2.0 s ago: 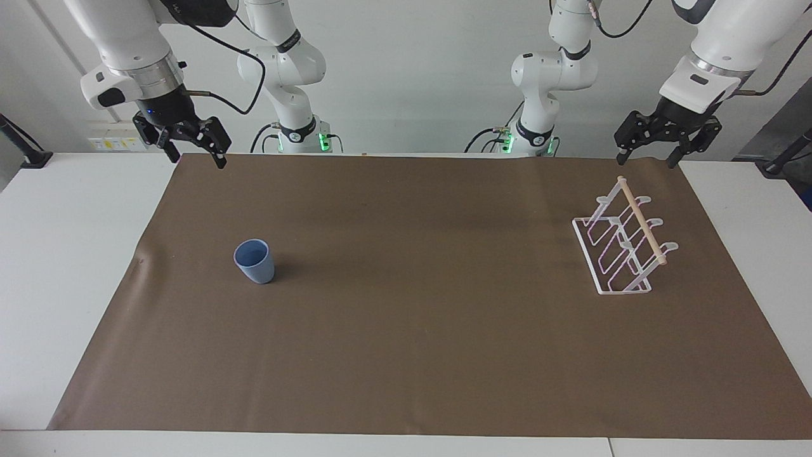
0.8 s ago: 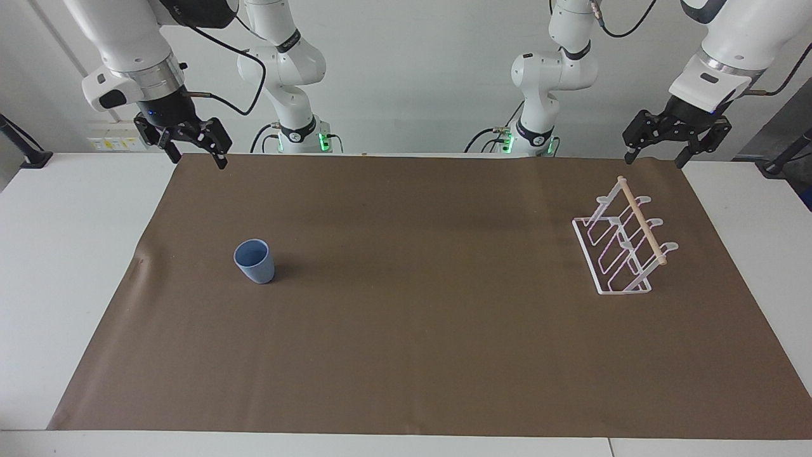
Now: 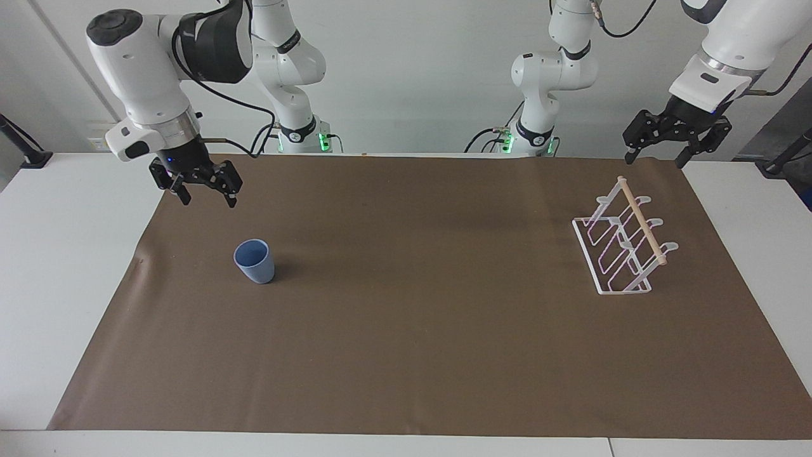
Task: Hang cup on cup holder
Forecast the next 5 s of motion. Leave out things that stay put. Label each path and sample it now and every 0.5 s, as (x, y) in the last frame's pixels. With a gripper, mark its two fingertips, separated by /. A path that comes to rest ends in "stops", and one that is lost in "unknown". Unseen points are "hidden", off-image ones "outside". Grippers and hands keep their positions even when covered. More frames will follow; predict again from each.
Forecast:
blue cup: (255, 261) (255, 261) (255, 261) (255, 261) (257, 263) (263, 255) (291, 227) (333, 192) (366, 160) (397, 143) (426, 143)
robot's left gripper: (633, 159)/(680, 162) (632, 159)/(680, 162) (634, 159)/(681, 162) (635, 160)/(682, 162) (635, 160)/(682, 162) (635, 160)/(682, 162) (635, 160)/(682, 162) (639, 160)/(686, 162) (626, 155)/(674, 170) (608, 161)/(651, 188) (577, 159)/(612, 189)
robot's right gripper: (189, 201)/(232, 203) (204, 249)/(245, 246) (215, 266)/(254, 258) (222, 269)/(253, 263) (243, 269)/(245, 269) (236, 263)/(238, 263) (264, 232)/(266, 232) (324, 198)/(325, 197) (353, 169)/(354, 168) (387, 155)/(387, 154) (409, 157)/(409, 156)

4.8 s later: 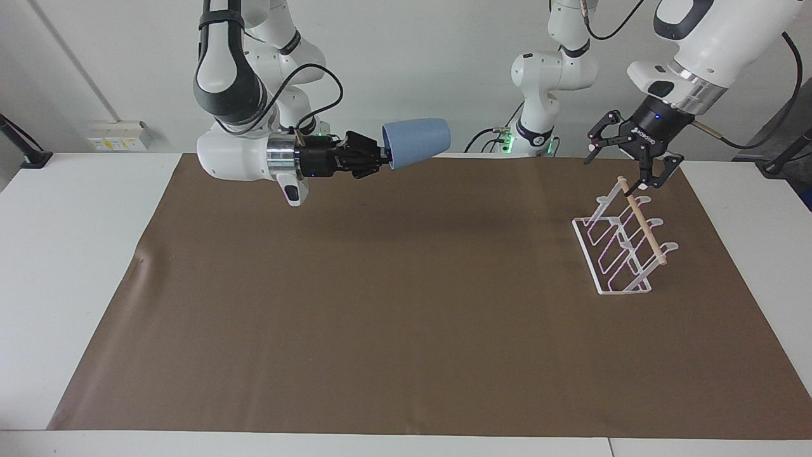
blue cup: (416, 142) (448, 143) (461, 146) (462, 149) (462, 148) (460, 144) (458, 142) (458, 143) (451, 143) (442, 141) (438, 141)
robot's left gripper: (591, 163)/(629, 192) (546, 152)/(576, 184) (511, 144)/(539, 176) (481, 134)/(505, 165) (471, 130)/(492, 160) (465, 127)/(486, 156) (455, 124)/(478, 152) (447, 123)/(473, 151) (443, 123)/(467, 151) stops
robot's right gripper: (402, 157)/(402, 155) (432, 158)/(432, 157) (445, 161)/(445, 159) (446, 163)/(446, 162) (446, 162)/(446, 161) (445, 158)/(445, 157) (445, 156)/(445, 154) (445, 156)/(445, 155) (439, 157)/(439, 155) (426, 155)/(426, 154) (426, 155)/(427, 154)

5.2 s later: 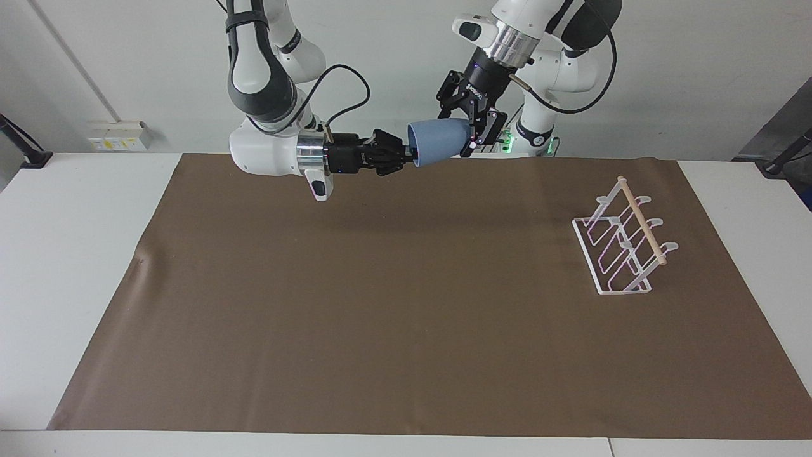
blue cup: (438, 141) (438, 141) (428, 140) (428, 140) (438, 146) (469, 160) (549, 187) (589, 219) (616, 230) (629, 235) (637, 237)
robot's left gripper: (440, 128)/(464, 155) (443, 134)/(463, 155) (435, 131)/(454, 152) (435, 132)/(454, 152) (440, 134)/(458, 154) (476, 149)/(497, 167) (558, 174)/(582, 191) (605, 201)/(626, 220) (642, 212)/(656, 234) (645, 216)/(654, 240) (663, 218)/(673, 241)
robot's right gripper: (426, 155)/(426, 154) (426, 155)/(426, 154) (425, 159)/(426, 149) (404, 178)/(411, 154) (363, 205)/(383, 182) (300, 224)/(335, 207) (234, 226)/(278, 215) (182, 182)/(231, 179) (182, 163)/(227, 166) stops

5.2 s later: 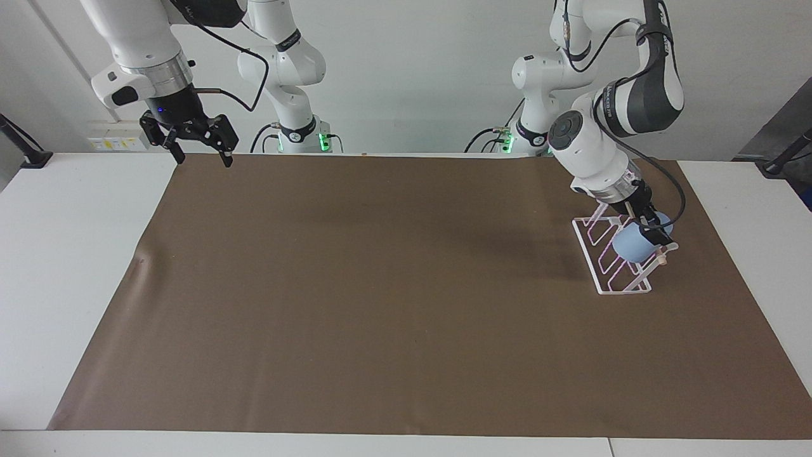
blue cup: (641, 239) (629, 240) (622, 248) (614, 258) stops
robot's left gripper: (661, 218)/(672, 241) (649, 221)/(658, 242) (645, 219)/(656, 243) (642, 217)/(656, 245) (633, 205)/(658, 230) (602, 187)/(644, 205) (574, 172)/(620, 183) (579, 172)/(625, 178) (590, 174)/(636, 179) (612, 175)/(657, 179) (618, 168)/(665, 172)

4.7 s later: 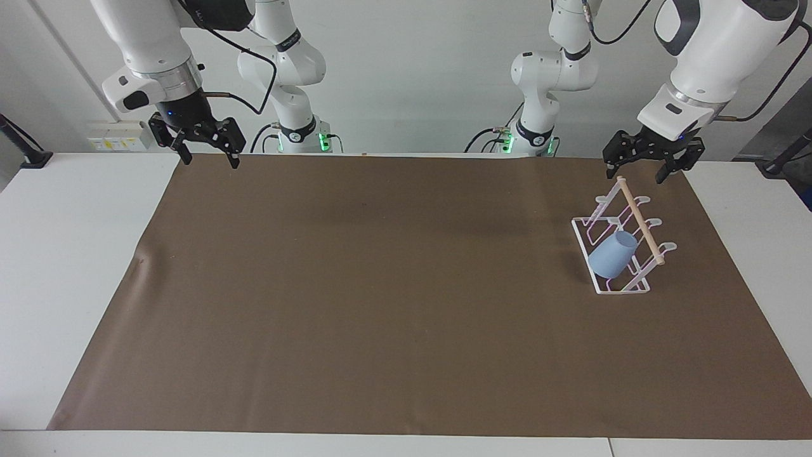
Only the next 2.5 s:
robot's left gripper: (613, 174)/(659, 178) (622, 165)/(669, 168) (627, 165)/(674, 167) stops

